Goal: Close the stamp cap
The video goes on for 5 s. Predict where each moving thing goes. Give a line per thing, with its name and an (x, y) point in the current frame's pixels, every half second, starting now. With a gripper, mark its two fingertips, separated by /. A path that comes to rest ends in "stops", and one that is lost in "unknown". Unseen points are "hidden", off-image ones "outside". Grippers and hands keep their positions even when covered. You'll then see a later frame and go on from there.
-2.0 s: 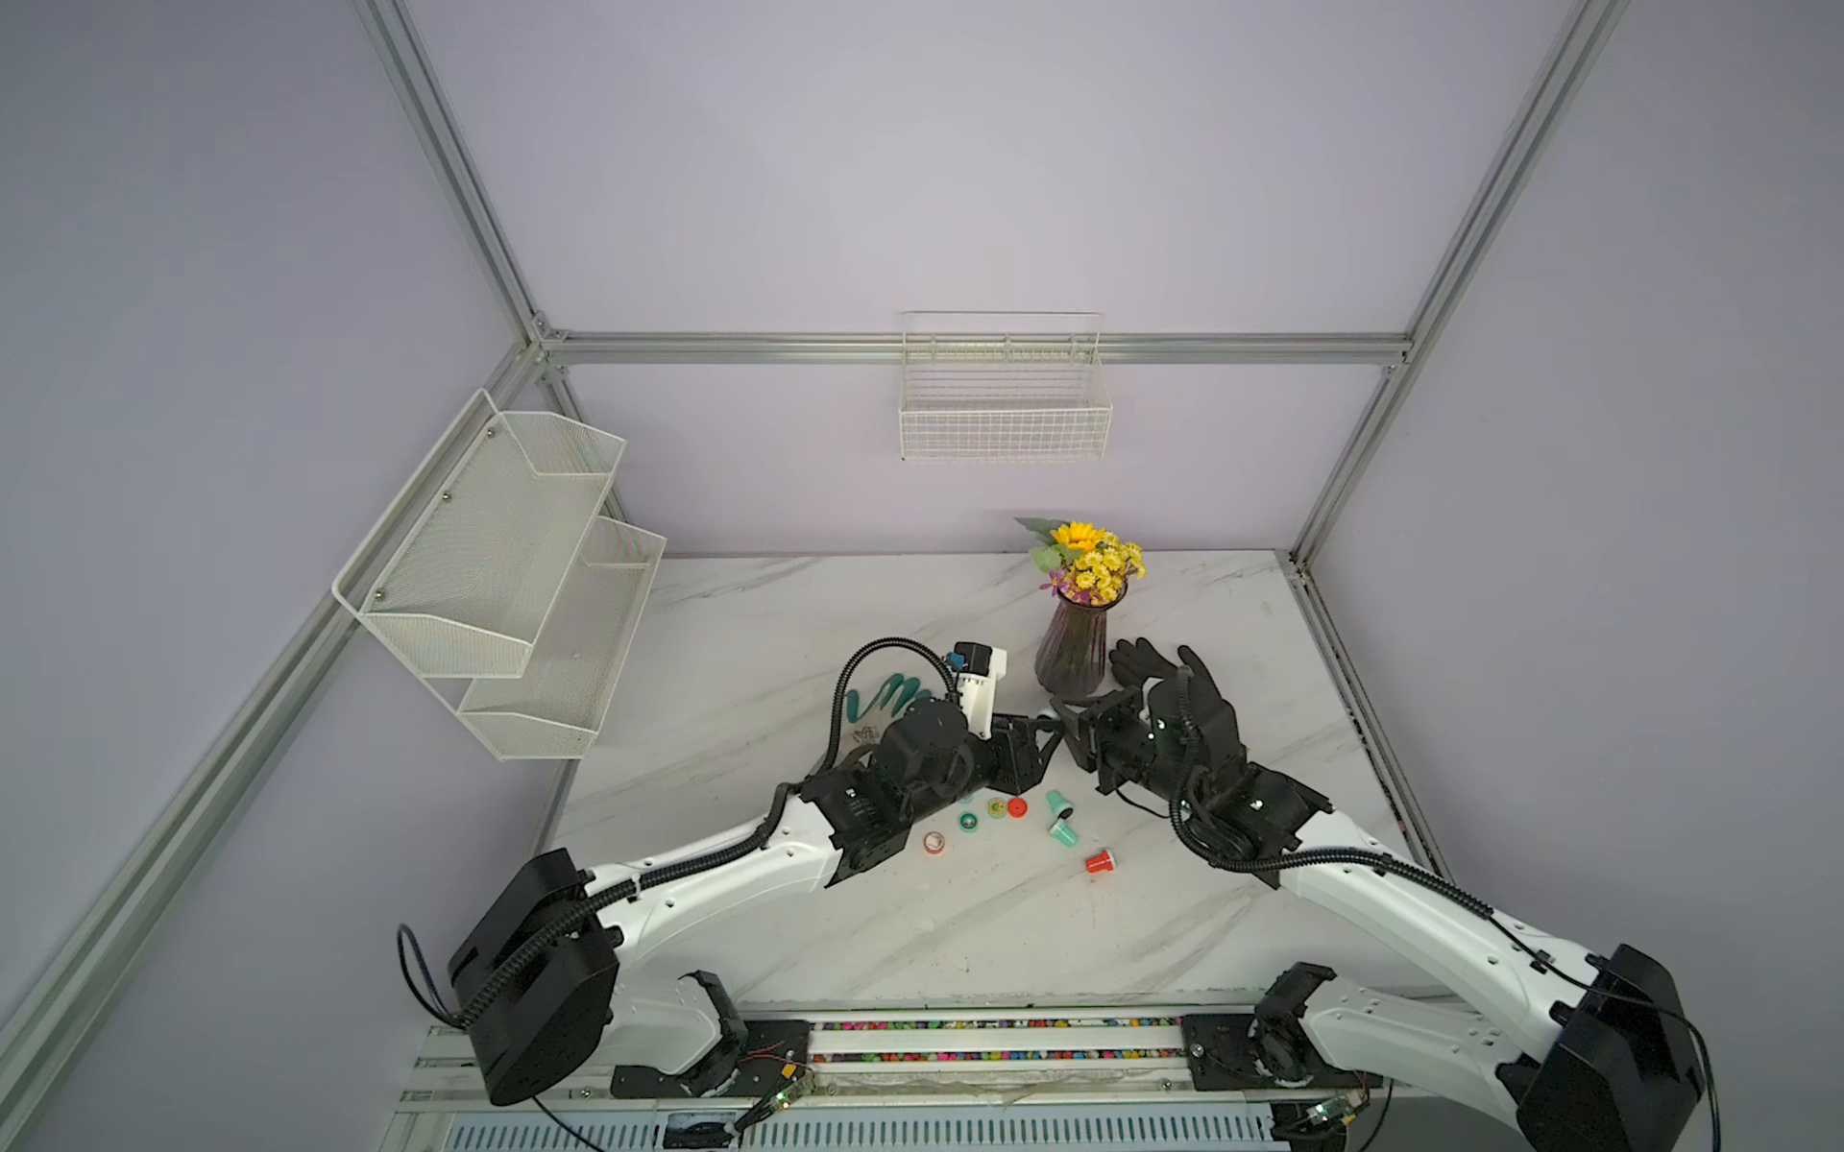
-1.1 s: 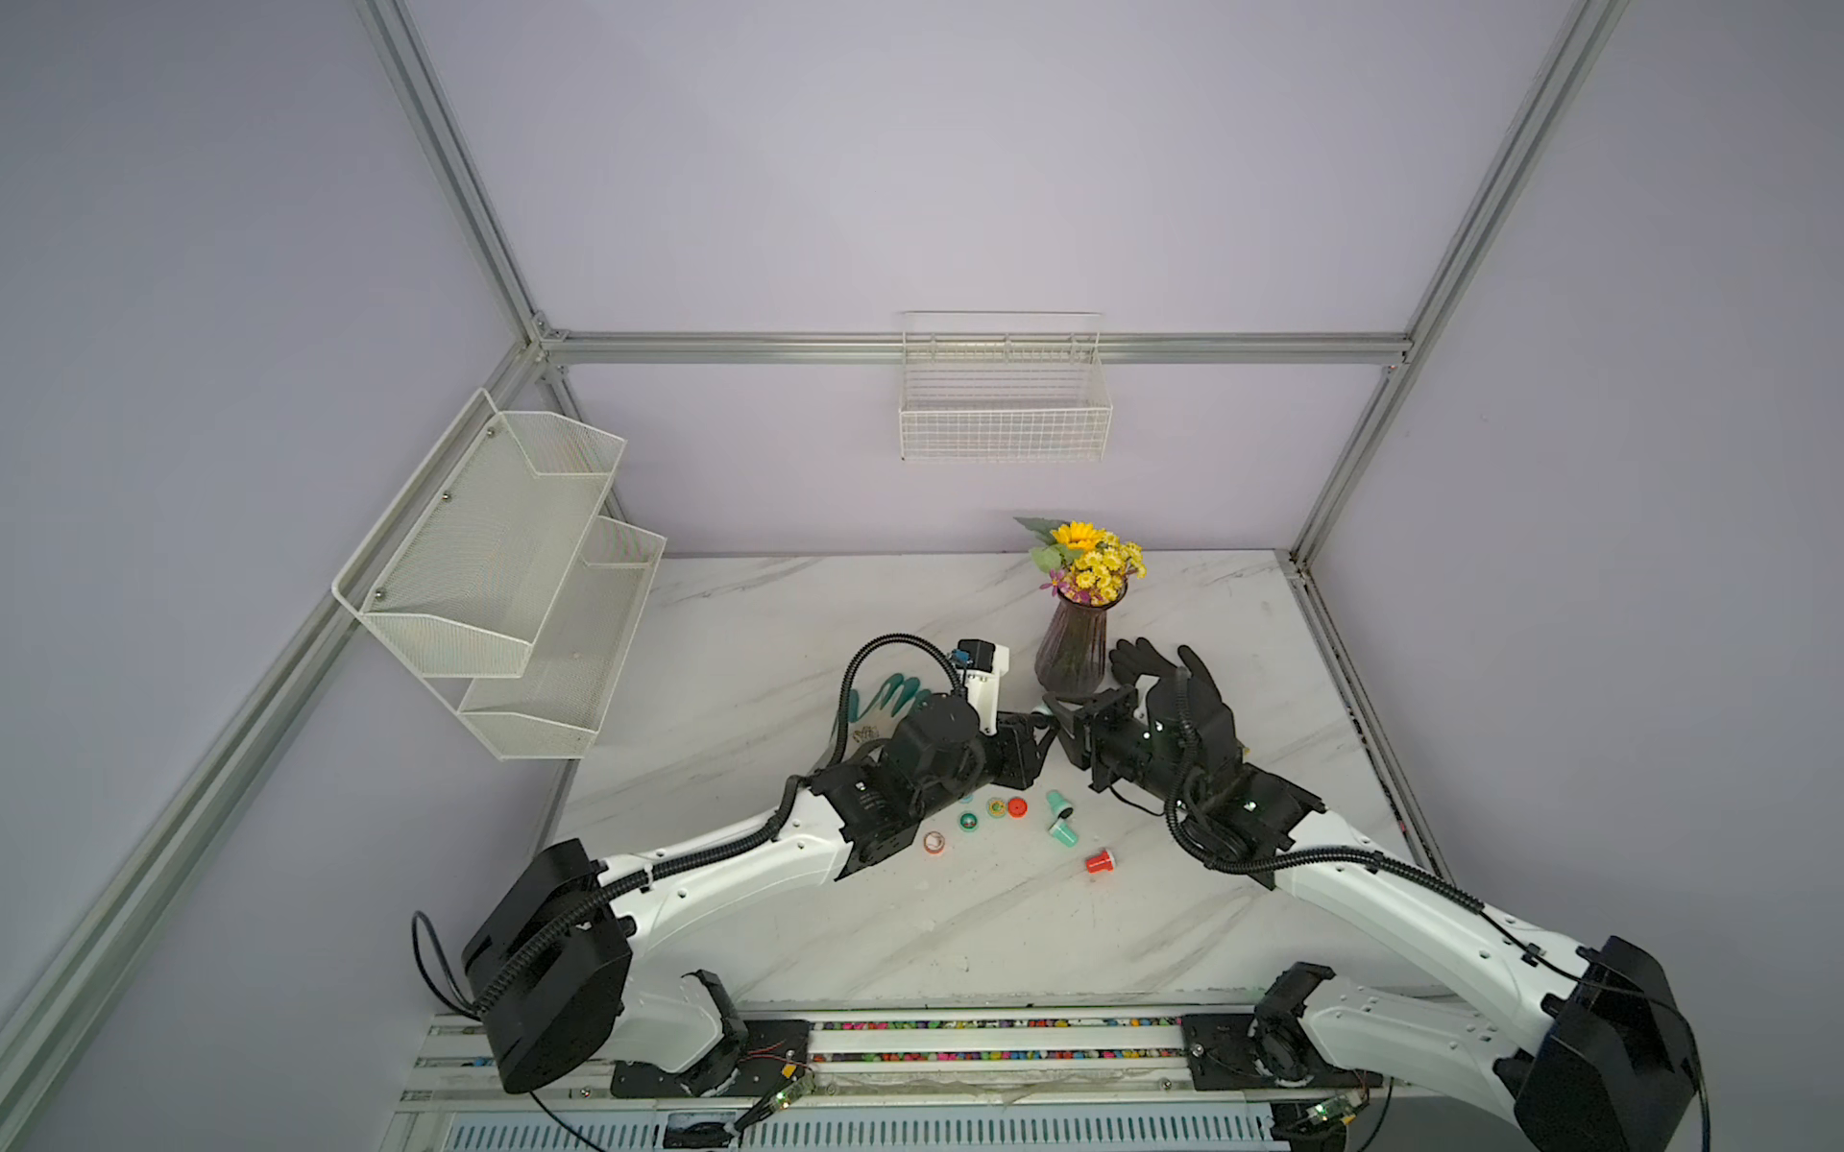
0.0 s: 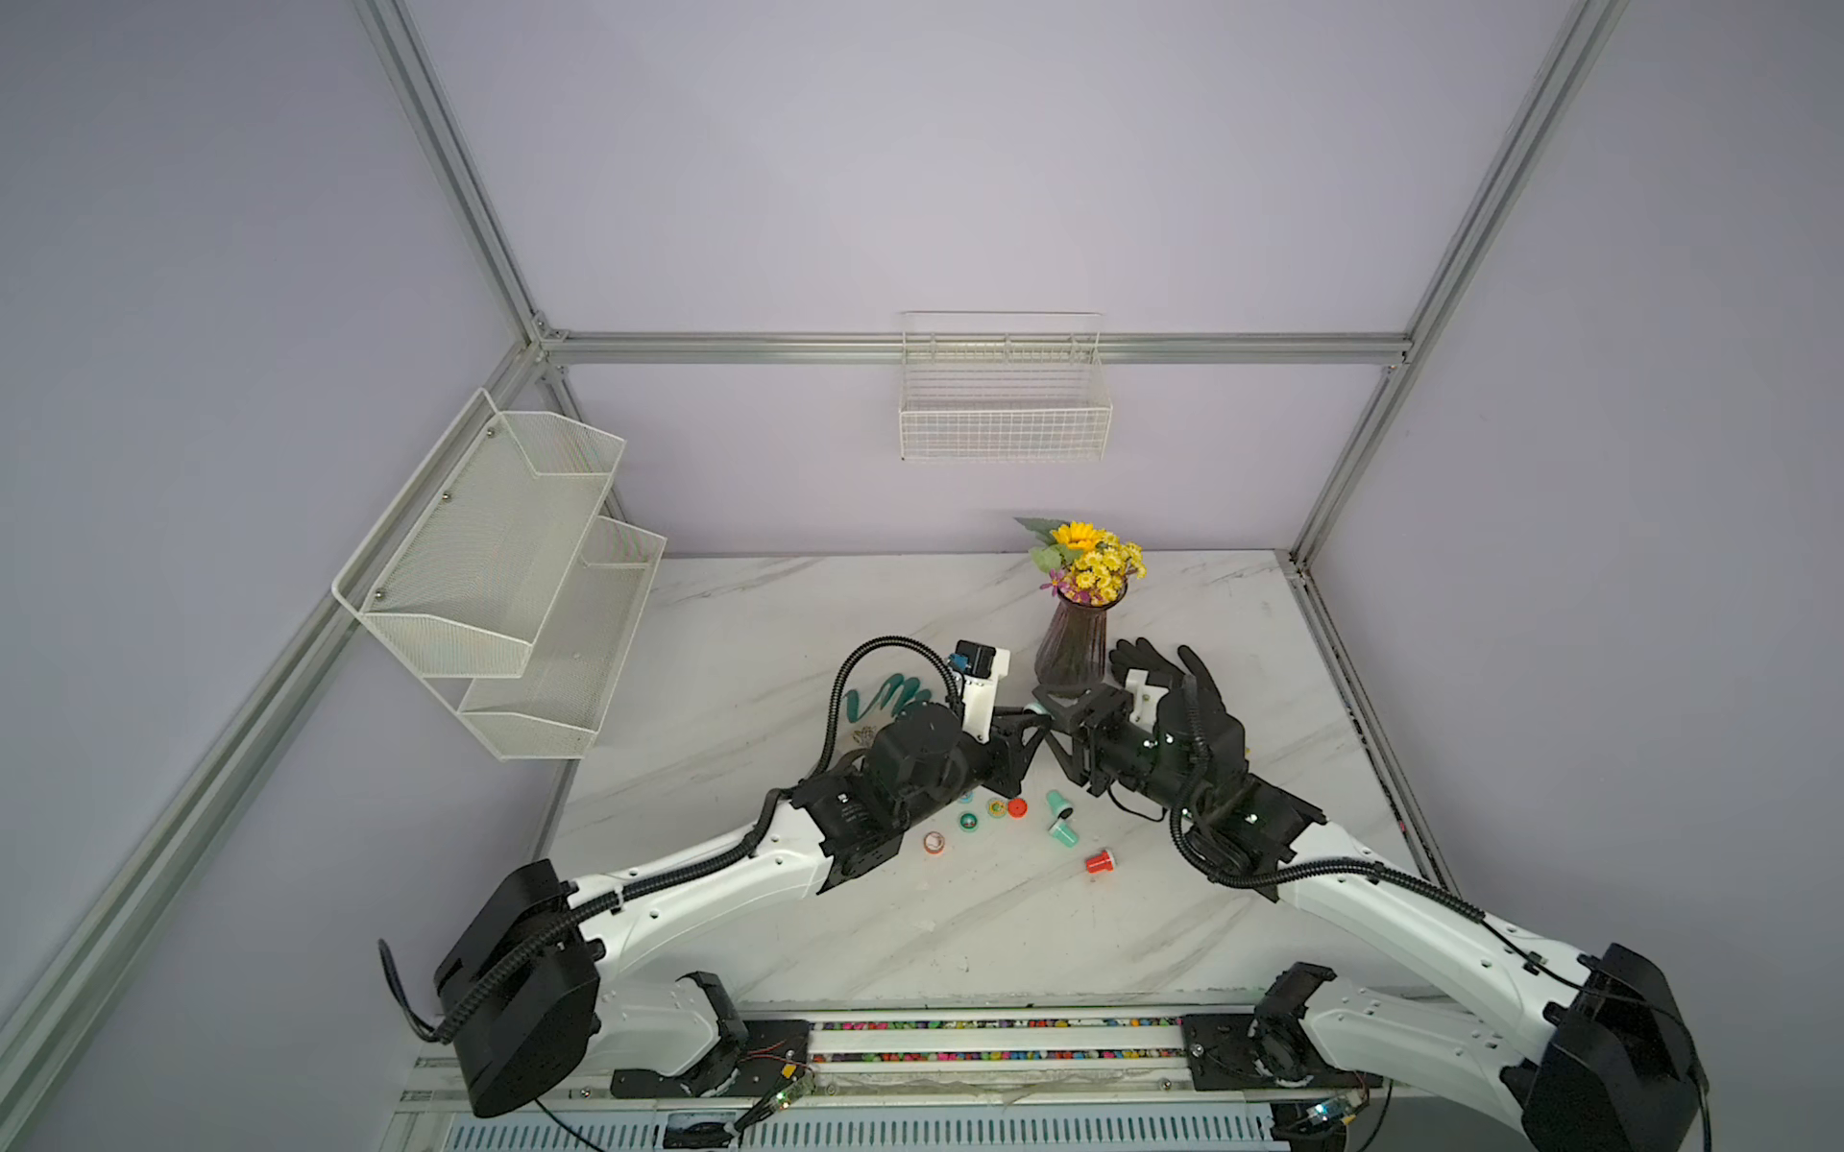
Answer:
robot's left gripper: (1030, 713)/(1047, 719) (1036, 724)/(1049, 743) (1033, 747)/(1042, 771) (1030, 750)/(1040, 773) (1035, 748)/(1044, 772) (1038, 747)/(1047, 770) (1020, 721)/(1051, 782) (911, 685)/(970, 731) (946, 759)/(989, 780) (968, 805)/(997, 817) (959, 809)/(981, 816)
robot's right gripper: (1038, 690)/(1040, 722) (1071, 646)/(1071, 665) (1058, 691)/(1054, 695) (1054, 741)/(1048, 747) (1053, 750)/(1048, 756) (1053, 753)/(1049, 757) (1052, 751)/(1050, 754) (1035, 746)/(1041, 749) (1077, 770)/(1090, 771) (1115, 765)/(1129, 767) (1116, 770)/(1129, 771)

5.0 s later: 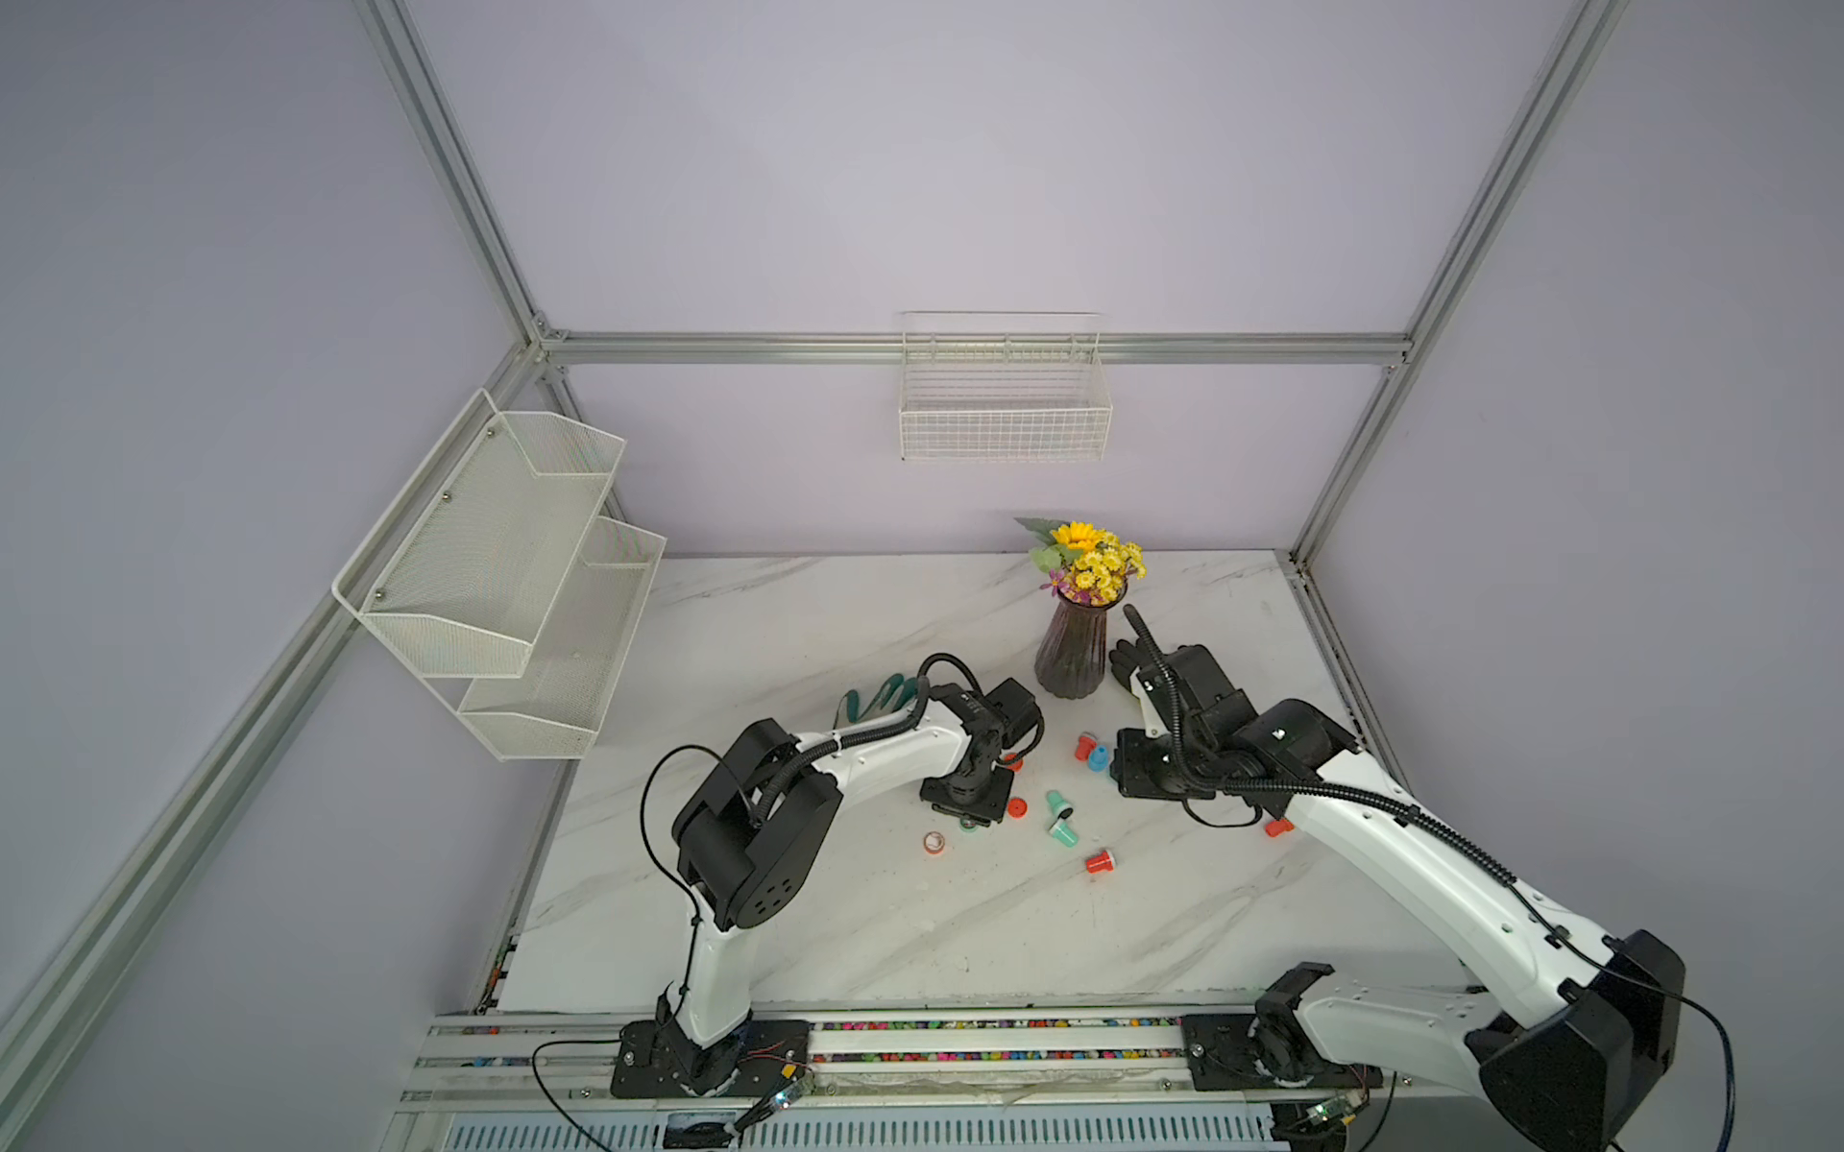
teal stamp: hidden hidden hidden hidden hidden (1112, 677) (1128, 666) (1105, 698) (1100, 709) stops
robot's left gripper: (959, 809)/(981, 816) (958, 819)/(978, 824) (956, 818)/(979, 825) (957, 822)/(977, 828) (977, 777)/(996, 782) (1046, 712)/(1059, 723) (1066, 714)/(1069, 737) stops
robot's right gripper: (1116, 770)/(1129, 771) (1115, 772)/(1128, 773) (1112, 774)/(1125, 775) (1112, 774)/(1125, 775) (1114, 765)/(1127, 765) (1115, 683)/(1124, 682) (1131, 666)/(1131, 660) (1111, 701)/(1105, 694) (1107, 716)/(1100, 709) stops

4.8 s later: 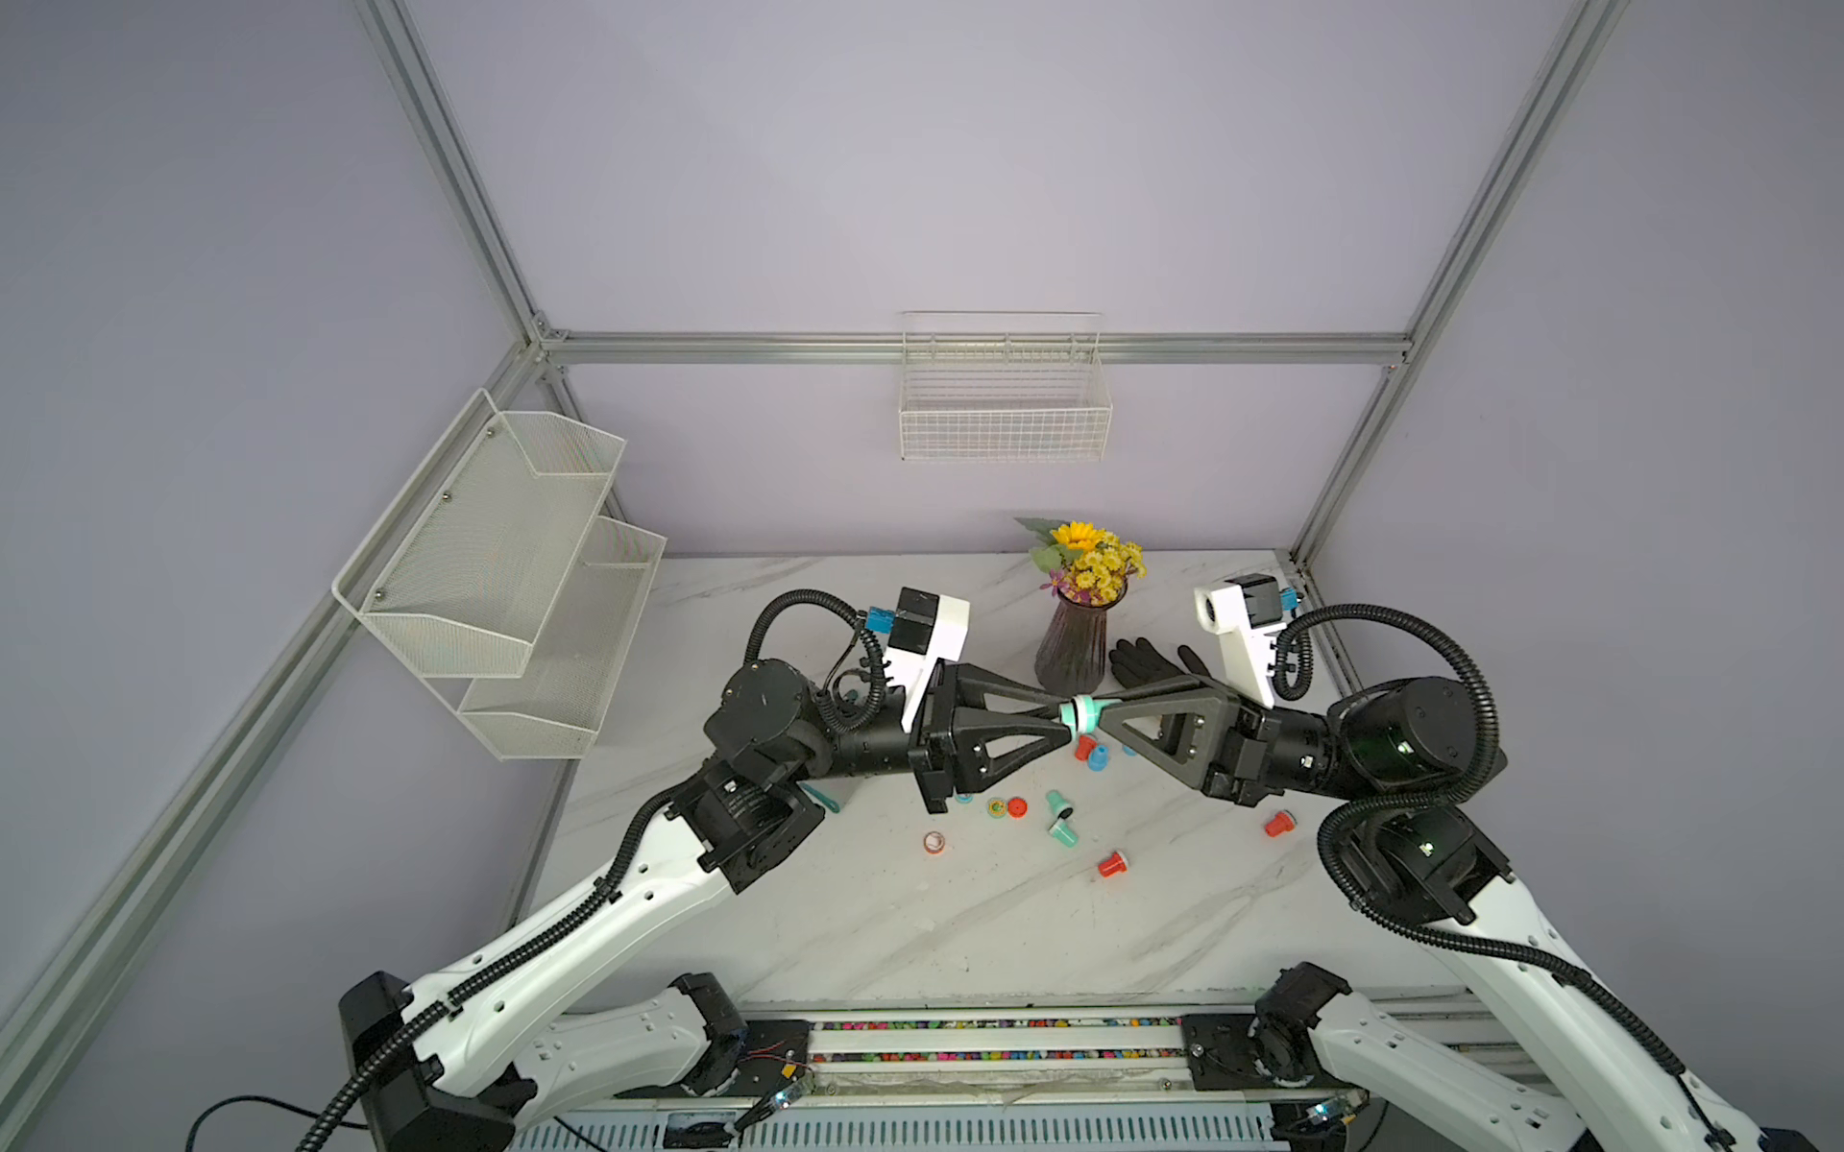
teal stamp: (1095, 711) (1100, 722) (1095, 725) (1091, 718) (1089, 703) (1085, 689) (1069, 699) (1067, 715) hidden hidden (1147, 783)
teal stamp cap: (1069, 717) (1069, 722) (1071, 725) (1072, 718) (1072, 701) (1071, 686) (1058, 697) (1060, 715) hidden hidden (1144, 789)
robot's left gripper: (1066, 707)/(1067, 730) (1066, 712)/(1067, 735) (1069, 711)/(1069, 734) (1070, 715)/(1070, 738) (1075, 699)/(1077, 720) (1074, 681)/(1074, 701) (1026, 678)/(1035, 727) (927, 668)/(965, 713) (920, 696)/(964, 728) stops
robot's right gripper: (1101, 720)/(1094, 713) (1109, 728)/(1102, 720) (1101, 728)/(1094, 720) (1096, 731)/(1091, 723) (1093, 715)/(1090, 708) (1085, 698)/(1082, 691) (1065, 714)/(1065, 710) (1071, 711)/(1081, 711) (1153, 777)/(1167, 778) (1146, 782)/(1160, 784) (1137, 743)/(1165, 747)

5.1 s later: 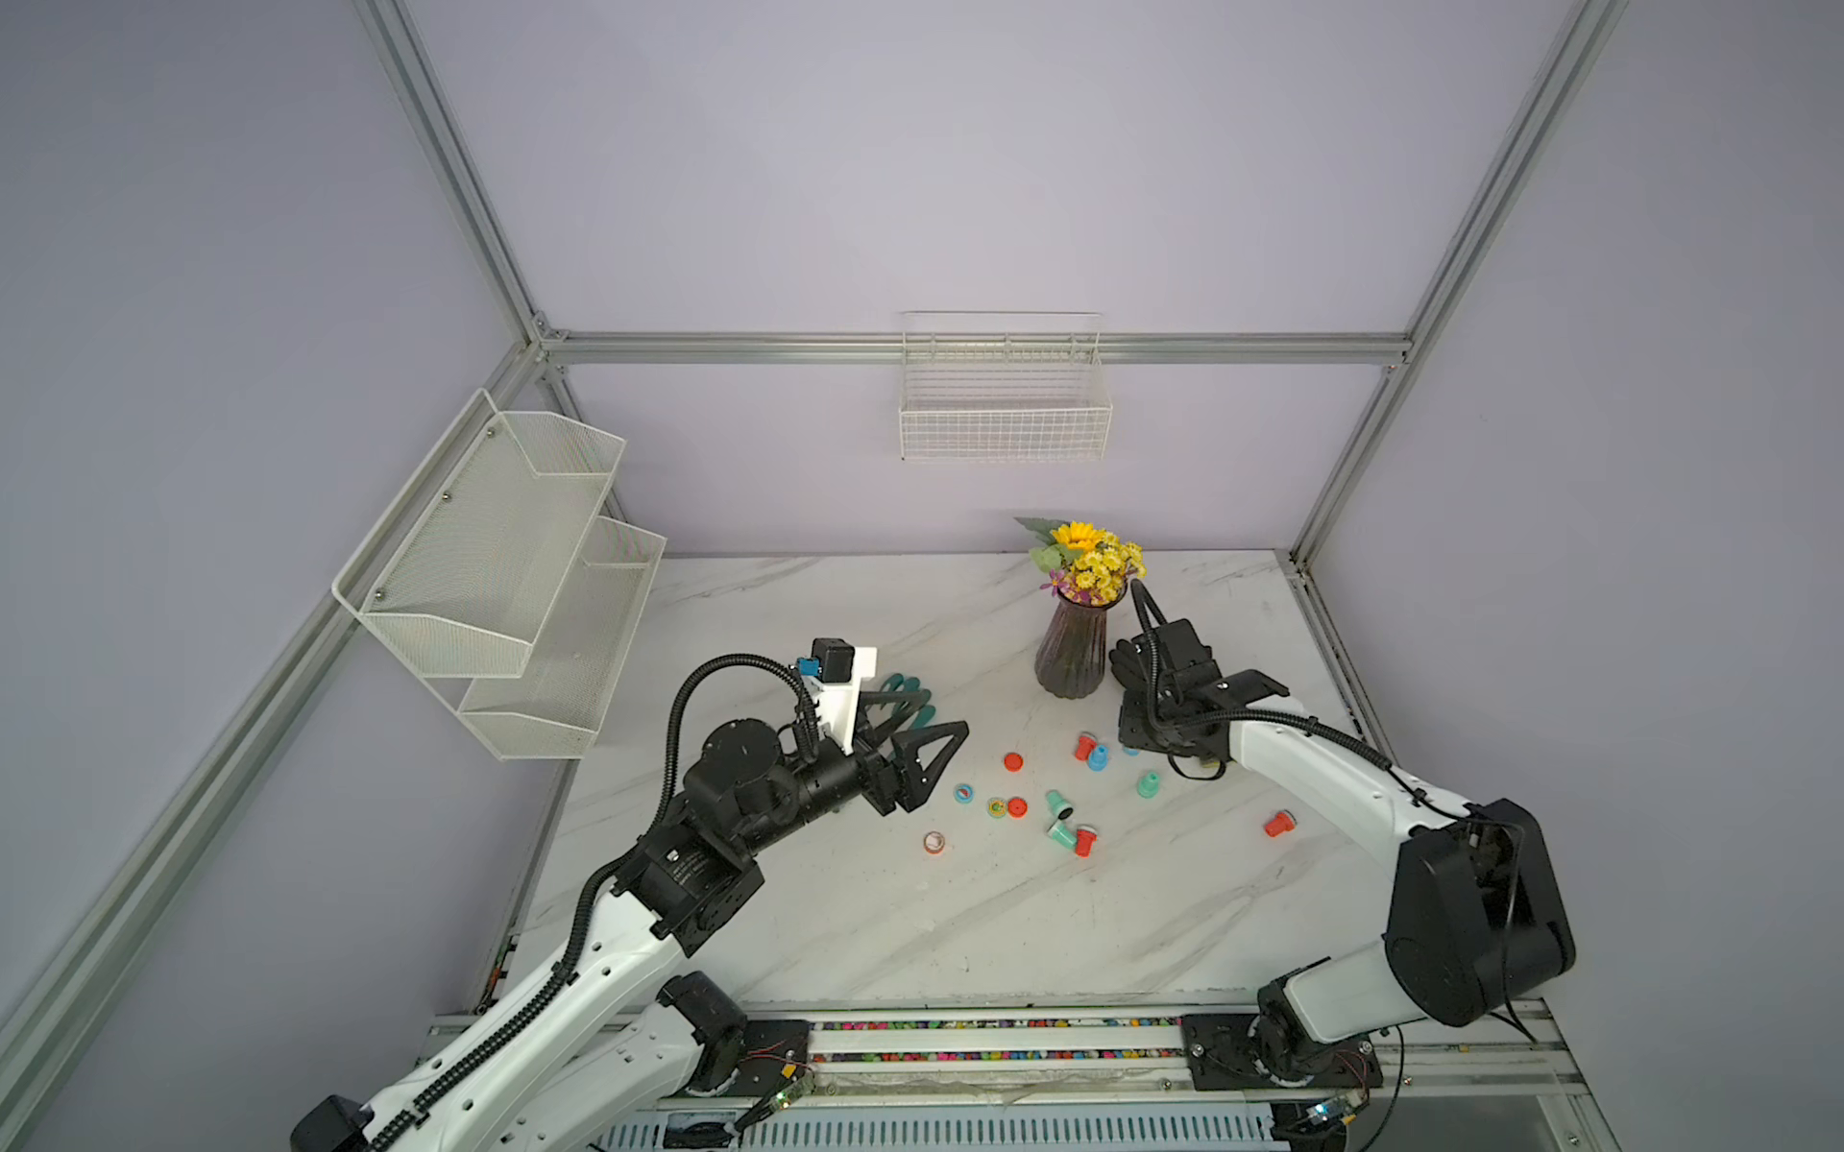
red stamp: (1083, 746) (1083, 746) hidden hidden hidden hidden hidden hidden hidden (1063, 732) (1072, 709)
robot's left gripper: (922, 696)/(964, 726) (916, 701)/(959, 729) (910, 698)/(953, 725) (907, 698)/(950, 726) (905, 706)/(950, 723) (941, 723)/(986, 729) (1000, 752)/(1040, 758) (1023, 779)/(1055, 780) (1038, 784)/(1054, 784) (1036, 736)/(1050, 736) (1062, 700)/(1067, 702)
robot's right gripper: (1131, 726)/(1157, 731) (1079, 732)/(1107, 734) (1074, 742)/(1099, 743) (1071, 740)/(1090, 740) (1051, 695)/(1069, 695) (1030, 752)/(1039, 736) (1027, 791)/(1029, 766) (1027, 794)/(1028, 768) (1029, 800)/(1031, 768) (1042, 788)/(1054, 735) (1065, 722)/(1071, 678)

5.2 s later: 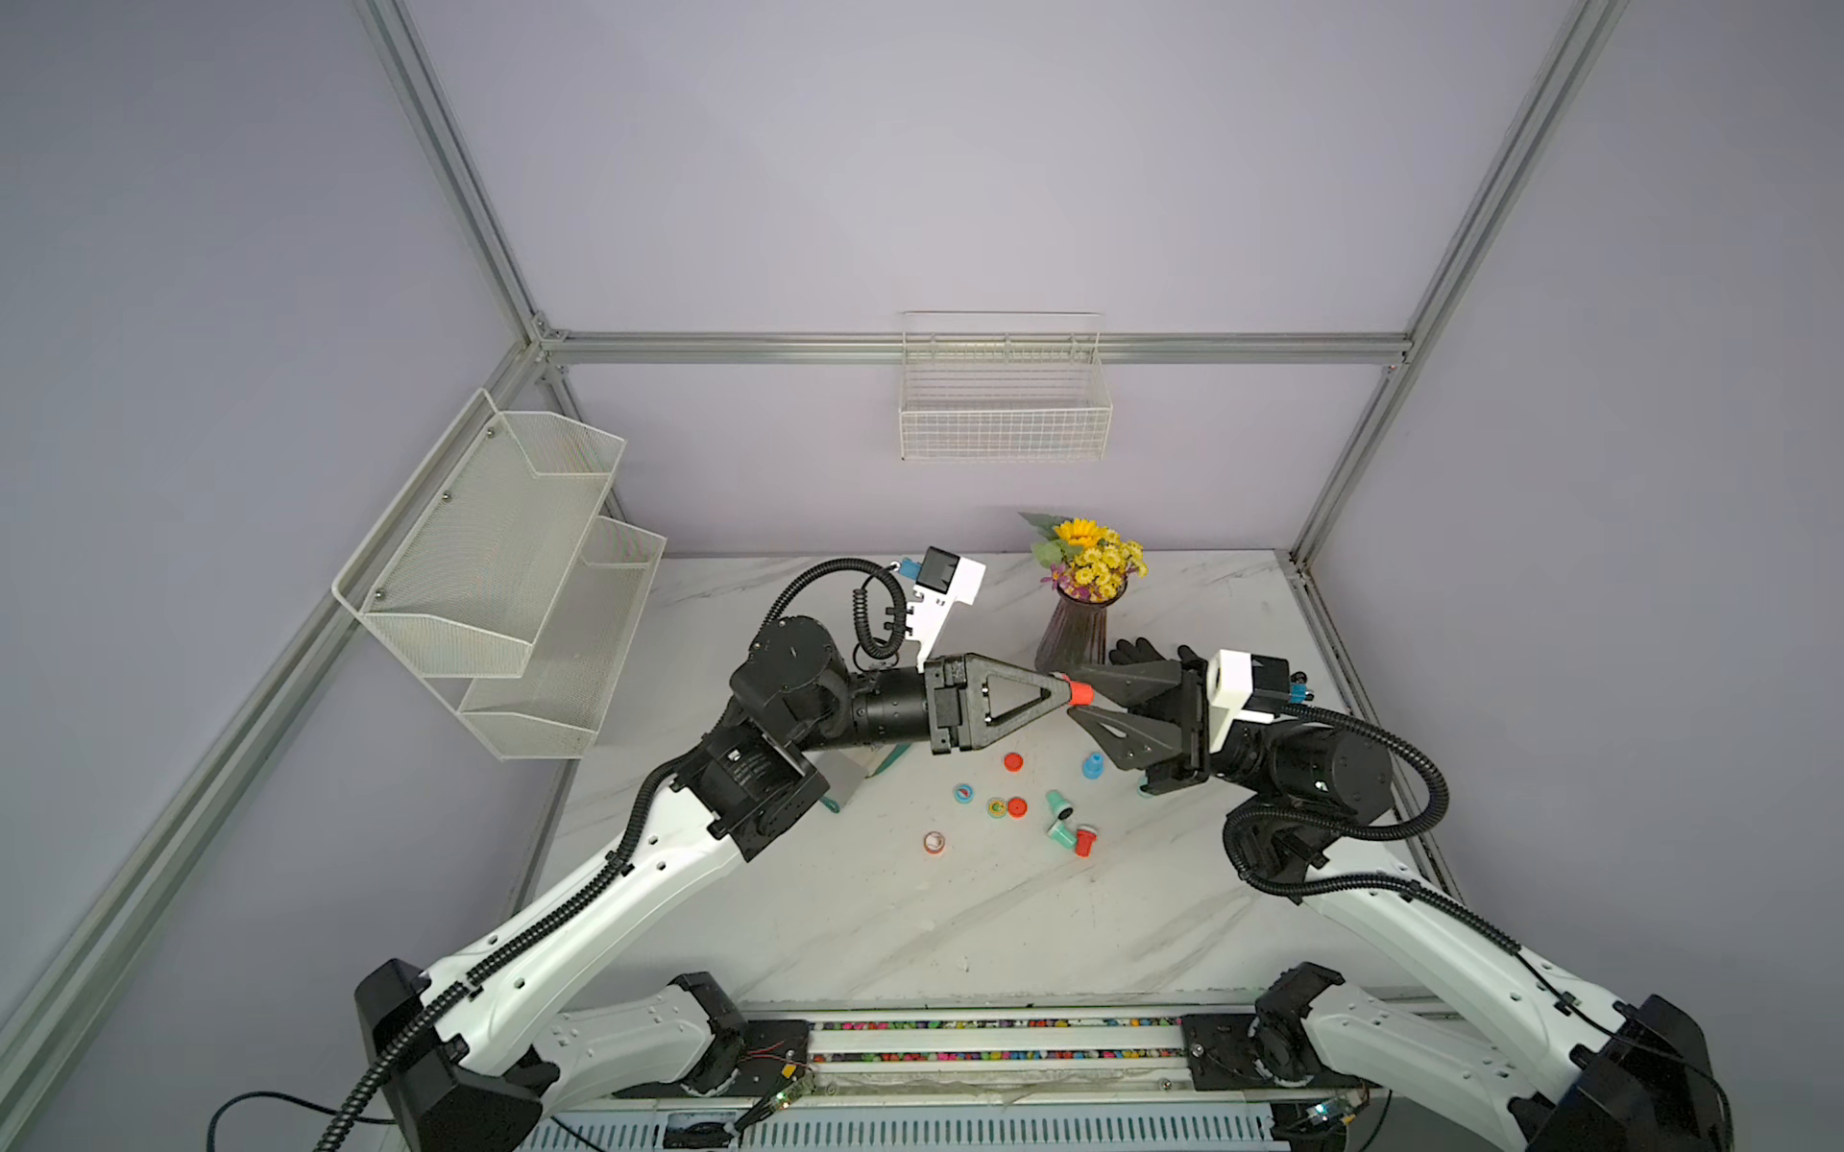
red stamp: (1078, 694) (1078, 691) (1083, 685) (1080, 681) (1075, 674) (1070, 648) (1069, 662) (1066, 708) (1061, 762) hidden hidden
robot's left gripper: (1064, 689)/(1067, 691) (1061, 685)/(1063, 687) (1067, 682)/(1069, 683) (1066, 679)/(1068, 680) (1065, 677)/(1068, 678) (968, 659)/(993, 662) (892, 705)/(939, 701) (879, 759)/(923, 758) (919, 796)/(955, 801) (834, 731)/(873, 734) (808, 727)/(849, 734)
robot's right gripper: (1075, 709)/(1078, 672) (1079, 709)/(1079, 675) (1075, 699)/(1074, 672) (1071, 698)/(1070, 670) (1070, 691)/(1070, 672) (1078, 672)/(1080, 656) (1076, 632)/(1084, 627) (1073, 722)/(1083, 720) (1066, 763)/(1077, 762) (1013, 786)/(1024, 783) (1014, 801)/(1025, 798)

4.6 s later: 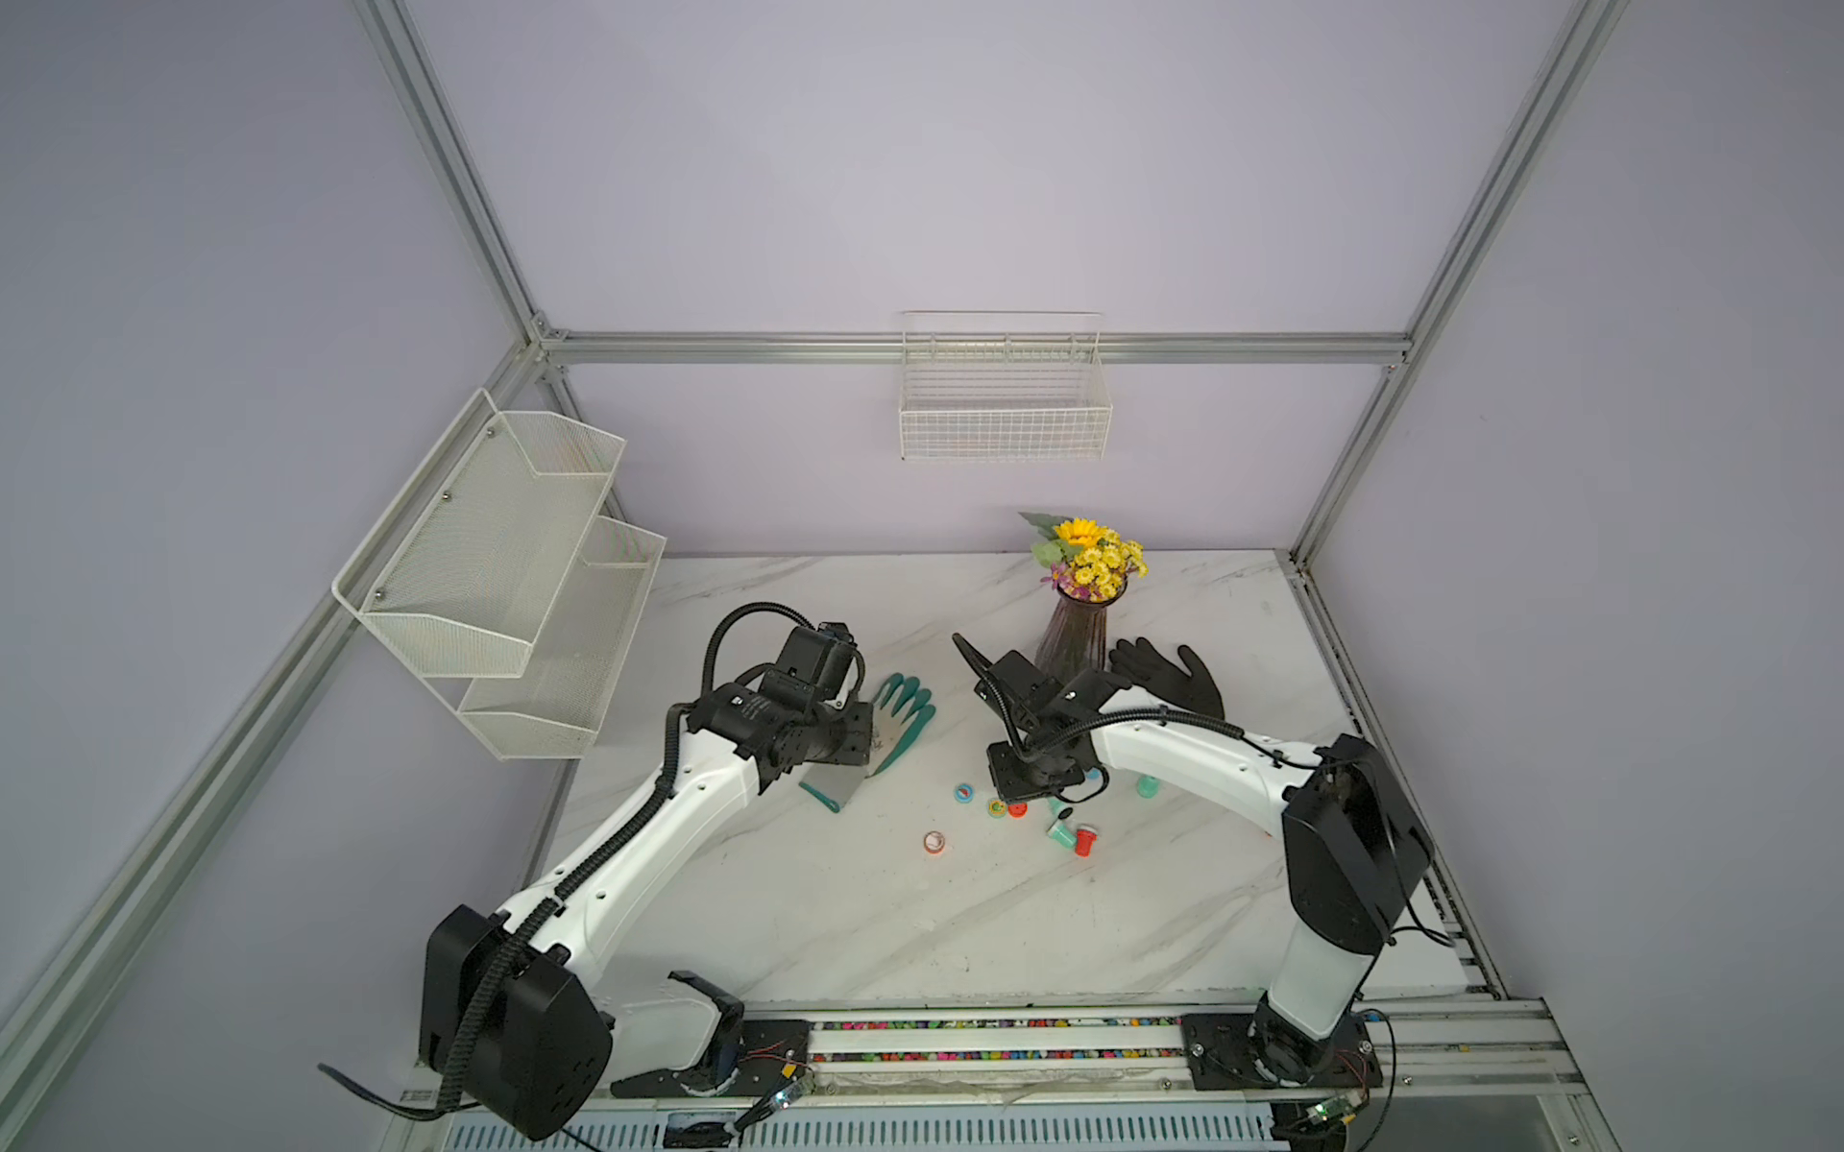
red stamp cap: (1017, 806) (1017, 806) (1017, 806) (1017, 806) (1017, 806) (1017, 806) (1015, 808) (1007, 809) hidden hidden (1120, 794)
robot's right gripper: (1011, 788)/(1022, 785) (1014, 801)/(1025, 798) (1013, 802)/(1024, 799) (1014, 802)/(1025, 799) (1010, 804)/(1021, 800) (1015, 816)/(1026, 813) (1010, 819)/(1021, 815) (1001, 807)/(1012, 803) (1011, 783)/(1023, 780) (1120, 790)/(1133, 789) (1118, 785)/(1130, 784)

